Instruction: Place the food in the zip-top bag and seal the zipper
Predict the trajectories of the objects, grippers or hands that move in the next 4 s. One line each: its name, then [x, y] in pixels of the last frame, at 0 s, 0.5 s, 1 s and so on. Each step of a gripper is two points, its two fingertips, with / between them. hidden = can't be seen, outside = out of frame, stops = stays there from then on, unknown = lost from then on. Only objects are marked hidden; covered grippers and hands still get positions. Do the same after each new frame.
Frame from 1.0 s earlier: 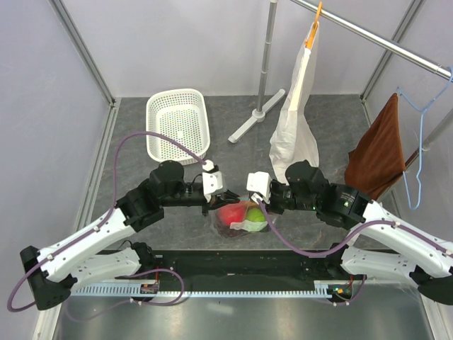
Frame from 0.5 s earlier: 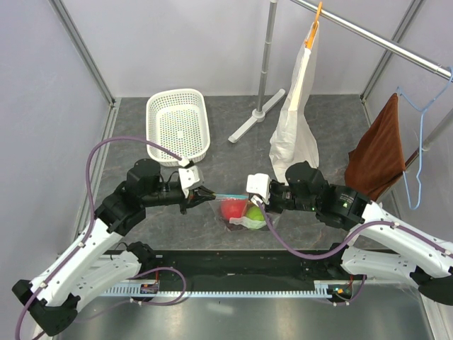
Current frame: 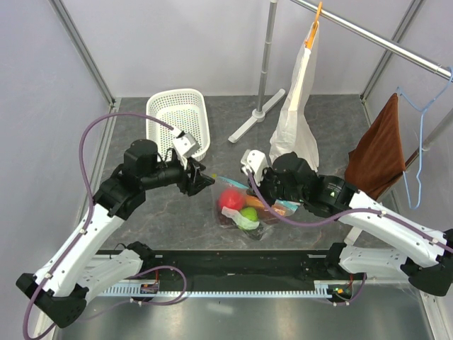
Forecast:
clear zip-top bag of food: [249, 207] [243, 187] [239, 190] [238, 190] [235, 185] [235, 168] [244, 206] [232, 212] [232, 212]
robot's left gripper: [206, 168]/[214, 180] [199, 165]/[213, 177] [219, 176]/[232, 190] [225, 169]/[236, 180] [226, 173]/[226, 173] [235, 149]/[235, 149] [222, 224]/[222, 224] [211, 182]/[213, 212] [168, 165]/[186, 184]
robot's right gripper: [248, 191]/[248, 191] [244, 170]/[244, 170] [239, 160]/[239, 160] [241, 160]/[241, 160] [246, 151]/[264, 157] [256, 148]/[281, 138] [257, 148]/[282, 135] [266, 176]/[285, 153] [289, 195]/[307, 170]

